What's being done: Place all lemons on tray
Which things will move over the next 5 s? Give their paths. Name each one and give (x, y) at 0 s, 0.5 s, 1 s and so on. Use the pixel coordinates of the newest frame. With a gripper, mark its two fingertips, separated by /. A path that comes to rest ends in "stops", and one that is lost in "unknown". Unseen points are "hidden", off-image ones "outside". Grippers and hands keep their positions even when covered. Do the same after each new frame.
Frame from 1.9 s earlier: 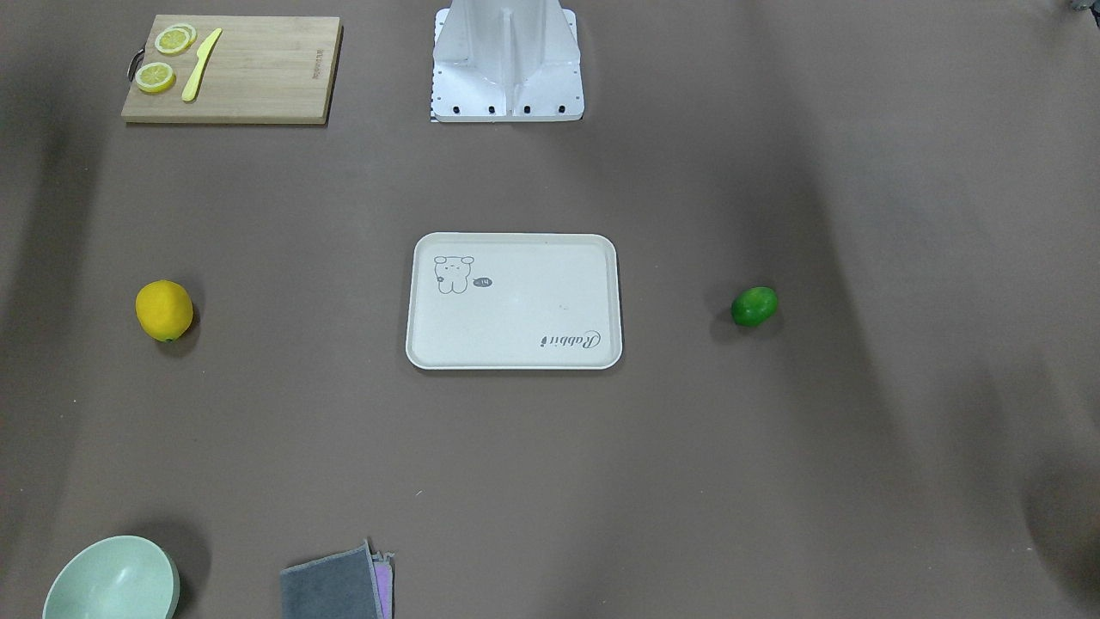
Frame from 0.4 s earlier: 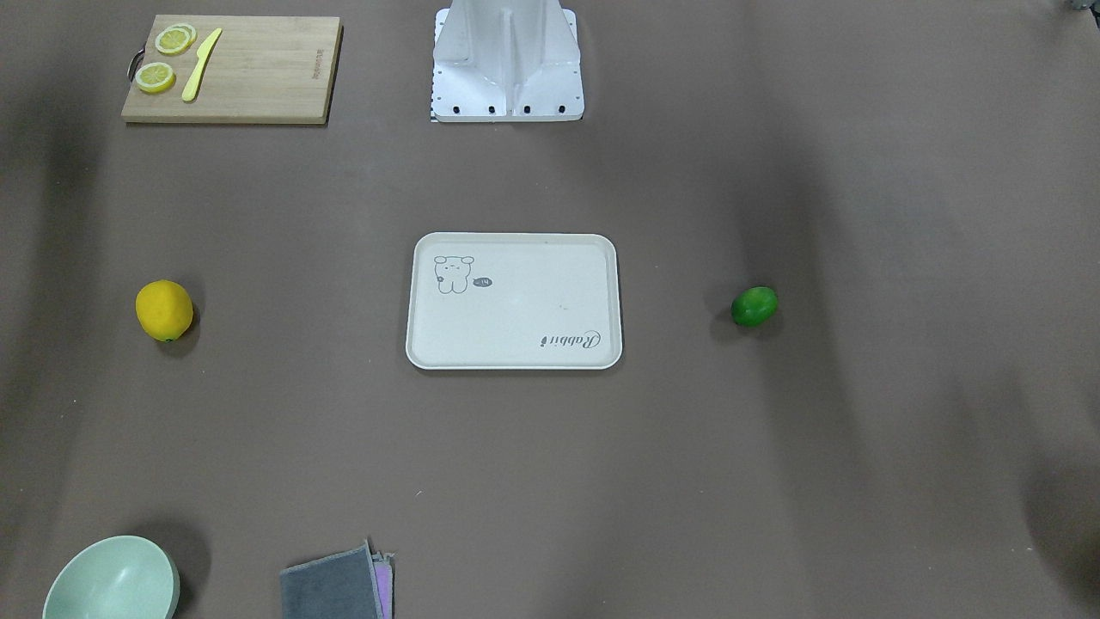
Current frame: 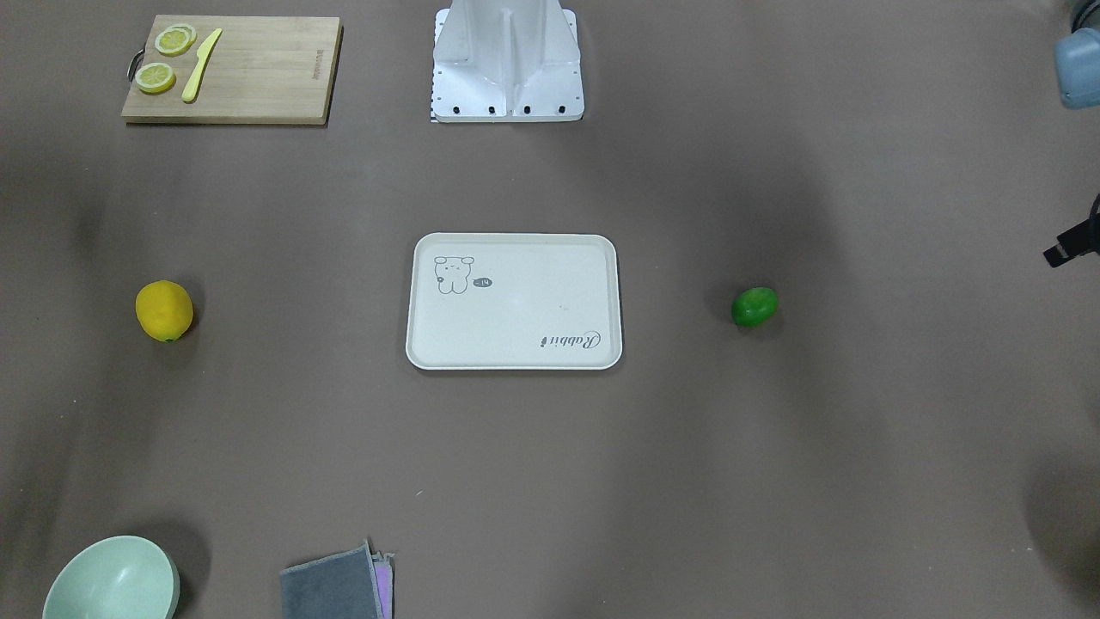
yellow lemon: (163, 309) (163, 309) (163, 309) (163, 309) (163, 309) (163, 309) (163, 309) (174, 311) (251, 325) (327, 338) (390, 348)
green lime: (754, 306) (754, 306) (754, 306) (754, 306) (754, 306) (754, 306) (754, 306) (756, 305) (764, 302) (772, 298) (783, 300)
robot's left gripper: outside/(1058, 258) (969, 258)/(905, 275) (859, 260)/(796, 274) (811, 269)/(750, 280) (796, 288)/(738, 291) (796, 286)/(738, 283) (787, 290)/(732, 285) (780, 297)/(731, 291) (769, 295)/(751, 293) (811, 290)/(811, 290) (857, 290)/(829, 290)
robot's right gripper: outside (71, 290)/outside (131, 310)/(56, 327) (154, 313)/(83, 330) (171, 313)/(104, 331) (196, 305)/(133, 325) (193, 302)/(134, 320) (192, 301)/(149, 314) (239, 295)/(195, 316) (335, 309)/(292, 338) (423, 344)/(387, 378)

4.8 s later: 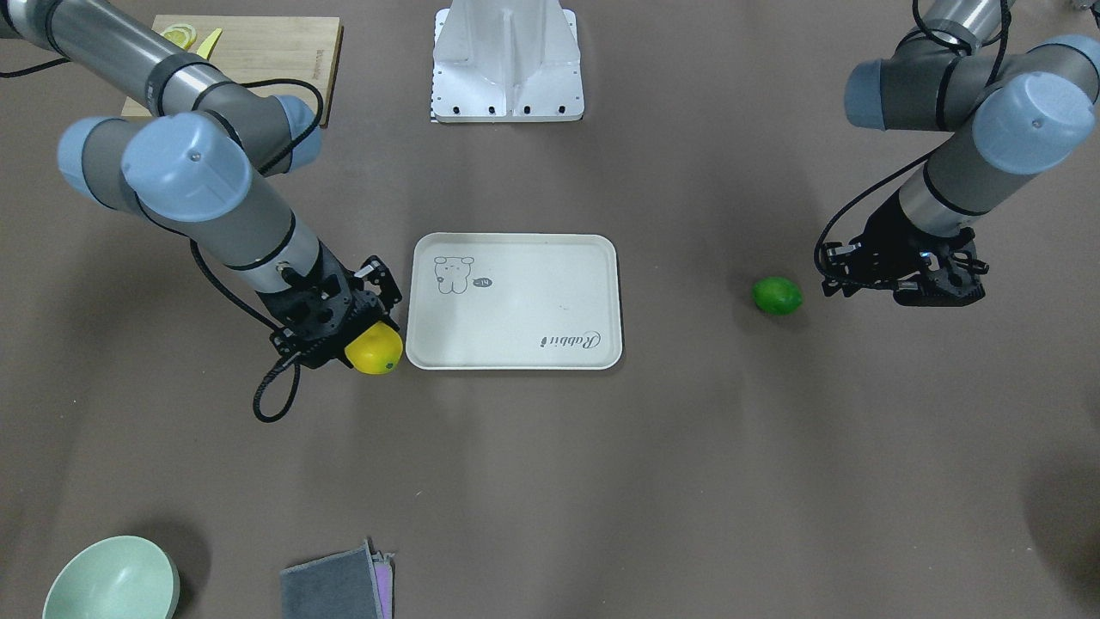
yellow lemon: (373, 346) (416, 351) (444, 347) (446, 327) (447, 307) (450, 295) stops
green lime: (777, 296) (793, 307) (803, 314) (805, 314) (807, 313) (807, 311) (804, 305) (795, 296) (776, 286) (757, 275) (703, 280)
robot's left gripper: (837, 290)/(828, 290) (884, 283)/(829, 286) (884, 284)/(827, 292) (864, 298)/(812, 308) (846, 310)/(795, 323) (833, 309)/(784, 319) (814, 303)/(781, 308) (816, 284)/(789, 287) (837, 266)/(804, 269) (798, 260)/(761, 264) (673, 263)/(635, 268)
robot's right gripper: (391, 330)/(352, 362) (449, 347)/(415, 381) (462, 317)/(432, 353) (464, 287)/(439, 322) (460, 274)/(438, 309) (460, 270)/(432, 313) (455, 270)/(421, 322) (432, 283)/(396, 337) (362, 286)/(318, 340) (256, 297)/(198, 342) (121, 318)/(50, 346)

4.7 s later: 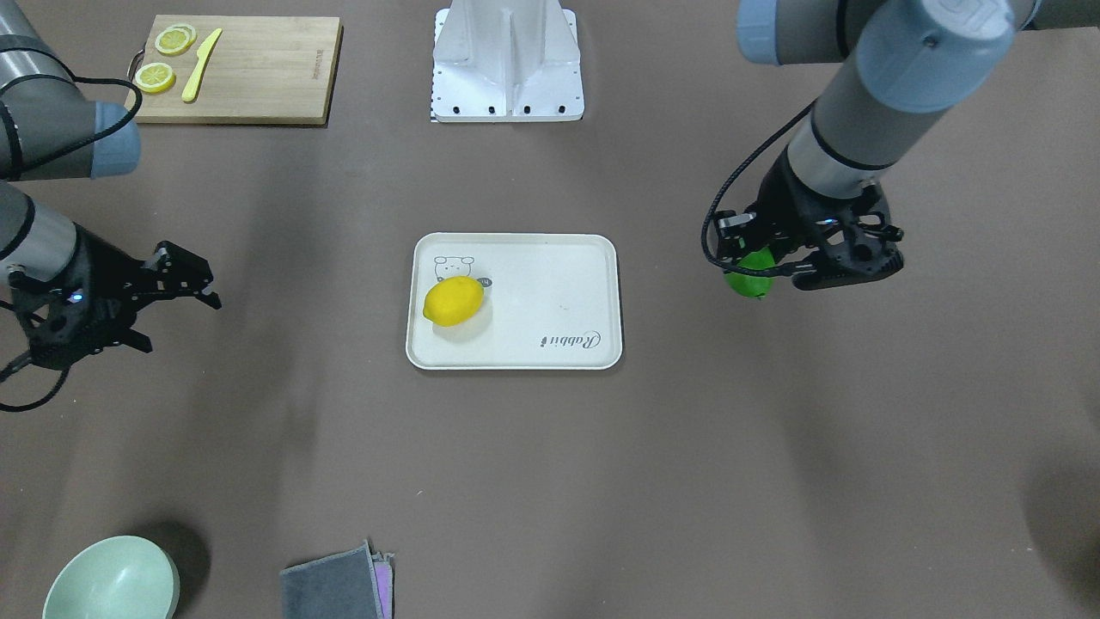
green lime: (751, 272) (680, 284) (609, 297) (557, 307) stops
robot's left gripper: (766, 260)/(728, 265) (643, 267)/(605, 272) (588, 287)/(553, 289) (574, 300)/(542, 302) (583, 298)/(530, 300) (659, 311)/(593, 316) (849, 316)/(777, 327) (1051, 301)/(979, 311) outside/(1072, 266) outside/(1095, 234) outside
robot's right gripper: (213, 306)/(150, 346) (81, 322)/(7, 345) outside outside outside outside outside outside outside stops

